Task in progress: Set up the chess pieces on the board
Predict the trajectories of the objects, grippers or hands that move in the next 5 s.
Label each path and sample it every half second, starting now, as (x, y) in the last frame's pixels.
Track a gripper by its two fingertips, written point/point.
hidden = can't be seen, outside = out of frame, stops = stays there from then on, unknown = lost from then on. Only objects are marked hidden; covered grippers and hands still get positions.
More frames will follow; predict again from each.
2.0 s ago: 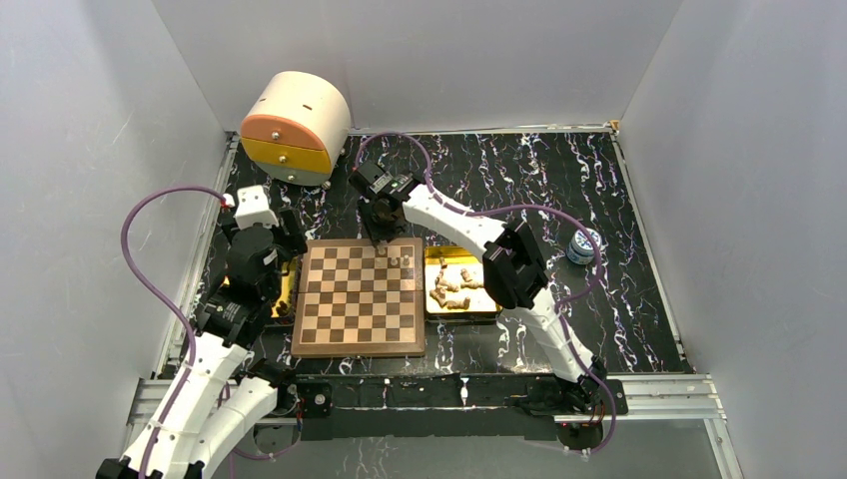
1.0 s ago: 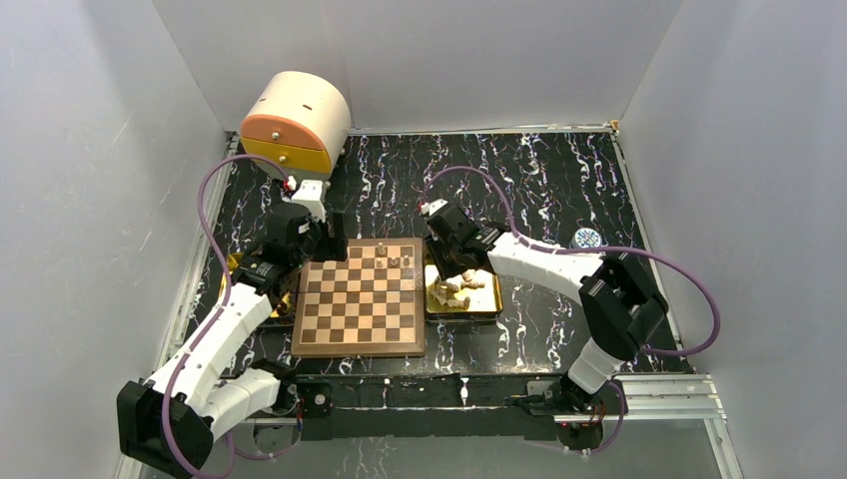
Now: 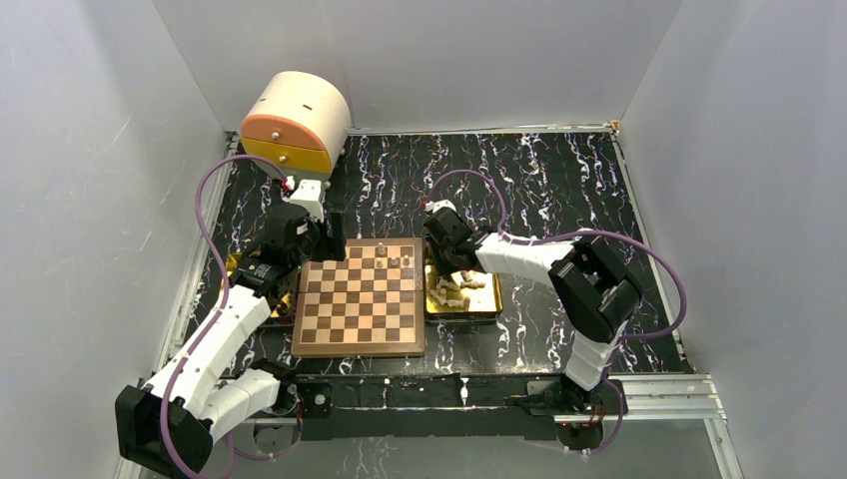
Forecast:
robot's left gripper: (313, 234)/(344, 237) (313, 234)/(344, 237) (319, 234)/(348, 236) (330, 232)/(357, 234) (331, 234)/(358, 237) (330, 236)/(357, 239) (331, 234)/(357, 237) (399, 245)/(409, 259) (426, 264)/(425, 292) (419, 278)/(417, 295) (416, 274)/(416, 280)
robot's right gripper: (440, 267)/(447, 265) (441, 267)/(447, 265) (445, 263)/(449, 262) (445, 264)/(454, 262) (438, 265)/(447, 263) (439, 262)/(443, 261) (445, 260)/(447, 260) (425, 273)/(427, 272) (420, 278)/(421, 277) (418, 282)/(420, 282) (415, 276)/(417, 275)

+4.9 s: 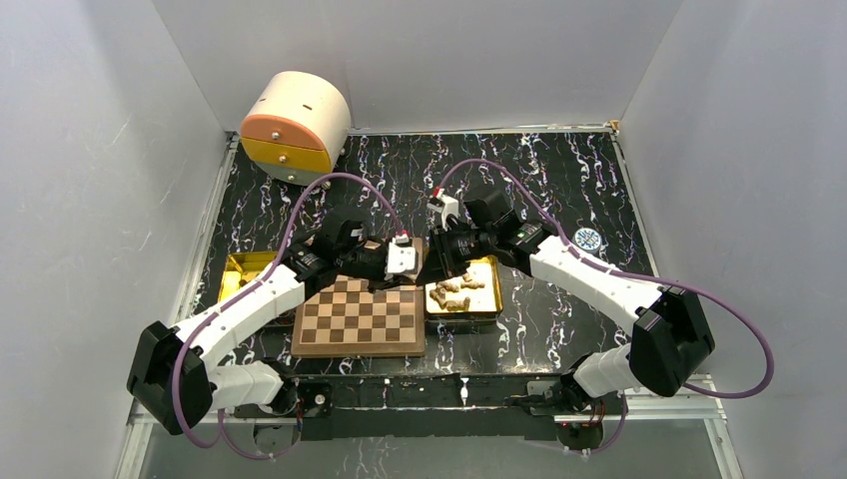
light wooden chess pawn: (414, 279) (412, 261) hidden hidden hidden hidden hidden hidden hidden hidden hidden
robot's left gripper: (417, 277)/(417, 283) (415, 263)/(417, 268) (405, 255)/(417, 267) (352, 234)/(386, 253) (298, 233)/(341, 239) (304, 240)/(347, 243) (345, 248)/(378, 256) (385, 267)/(394, 270) (396, 279)/(405, 282) (399, 280)/(408, 284) (400, 285)/(404, 286)
robot's right gripper: (416, 280)/(418, 280) (416, 260)/(418, 260) (417, 251)/(418, 250) (415, 255)/(417, 255) (402, 284)/(405, 284) (398, 289)/(407, 286) (411, 280)/(421, 277) (454, 266)/(462, 264) (462, 270)/(470, 269) stops

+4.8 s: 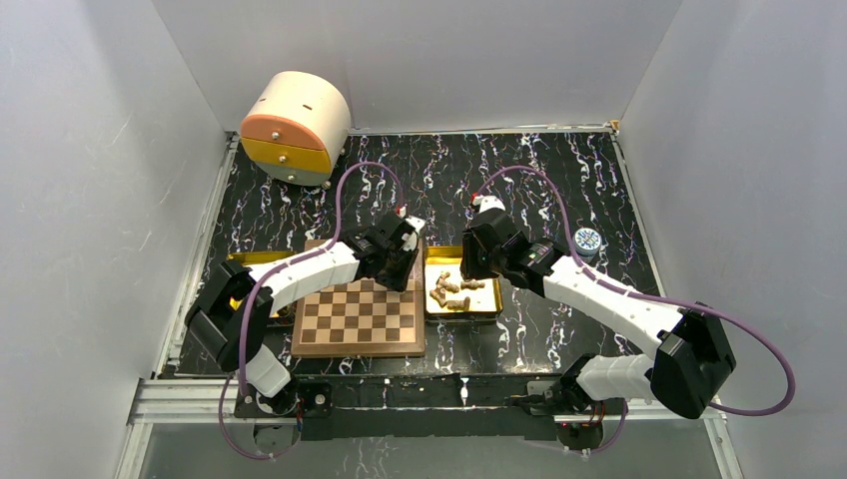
robot's left gripper: (400, 285)/(405, 287) (395, 274)/(399, 275) (359, 246)/(363, 247) (360, 260)/(364, 261) (364, 260)/(368, 261) (365, 259)/(368, 260) (365, 258)/(371, 259) (360, 253)/(373, 256) (343, 227)/(363, 231) (322, 220)/(344, 224) (315, 219)/(338, 223)
robot's right gripper: (462, 267)/(470, 266) (463, 271)/(471, 270) (462, 269)/(471, 268) (461, 271)/(469, 270) (460, 271)/(468, 270) (458, 270)/(466, 269) (457, 272)/(466, 271) (457, 273)/(465, 272) (460, 284)/(471, 282) (444, 290)/(453, 288) (437, 287)/(447, 285)

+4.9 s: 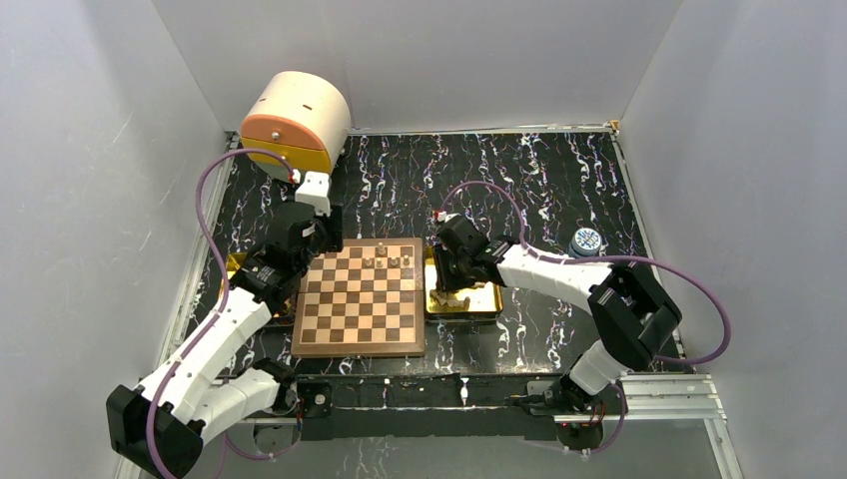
light wooden chess piece: (441, 291) hidden hidden hidden hidden hidden hidden hidden (406, 250) stops
robot's right gripper: (438, 287)/(447, 285) (438, 293)/(444, 291) (441, 289)/(445, 288) (421, 259)/(425, 258) (411, 244)/(415, 243) (404, 240)/(407, 239) (403, 246)/(408, 245) stops

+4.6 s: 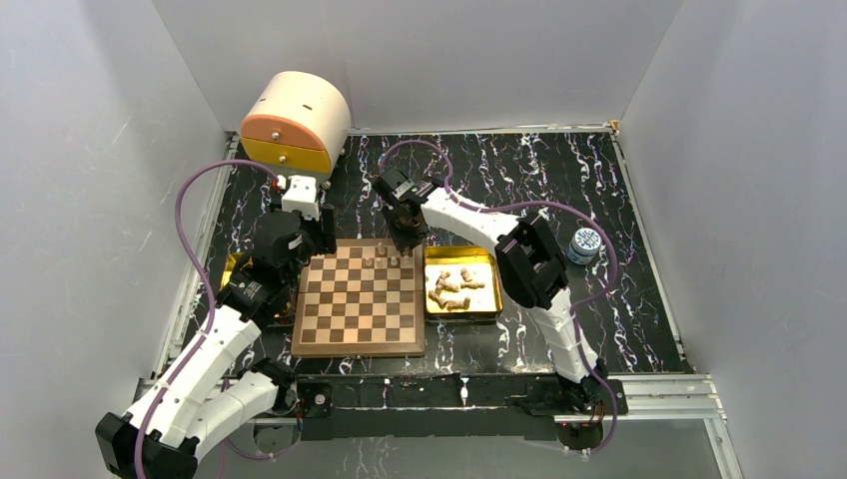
robot's right gripper: (401, 250)/(410, 247) (403, 250)/(412, 247) (401, 249)/(412, 245) (410, 244)/(423, 239) (435, 277)/(447, 270) (436, 276)/(444, 269) (436, 280)/(445, 272) (440, 282)/(449, 274) (437, 280)/(446, 274) (435, 286)/(441, 282) (435, 288)/(441, 284)

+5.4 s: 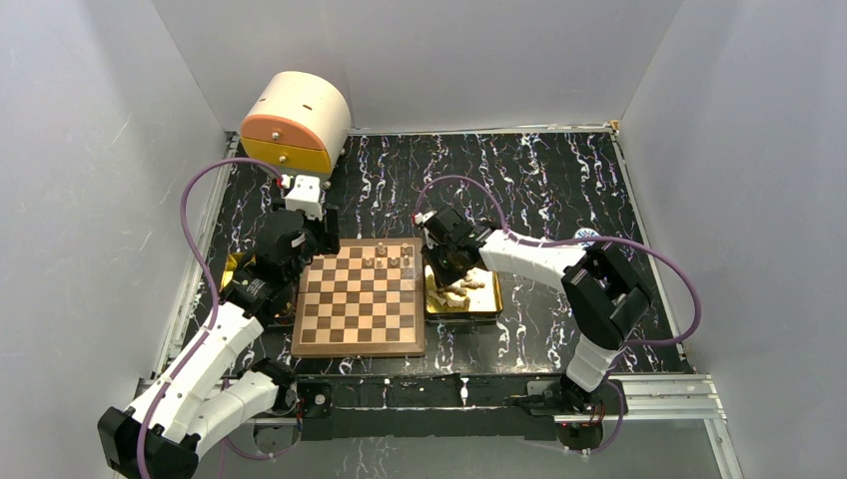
robot's left gripper: (306, 217)/(335, 221) (306, 218)/(335, 221) (289, 211)/(321, 212) (277, 208)/(310, 209) (276, 209)/(308, 209) (275, 209)/(308, 209) (275, 209)/(308, 209) (276, 209)/(309, 210) (296, 215)/(328, 217) (338, 231)/(370, 239) (388, 238)/(407, 246)
robot's right gripper: (439, 284)/(441, 282) (429, 265)/(432, 264) (383, 261)/(385, 260) (356, 257)/(358, 256) (353, 260)/(356, 258) (353, 264)/(358, 260) (352, 264)/(357, 260) (348, 261)/(356, 255) (365, 231)/(374, 225) (449, 274)/(459, 269) (494, 262)/(504, 261)

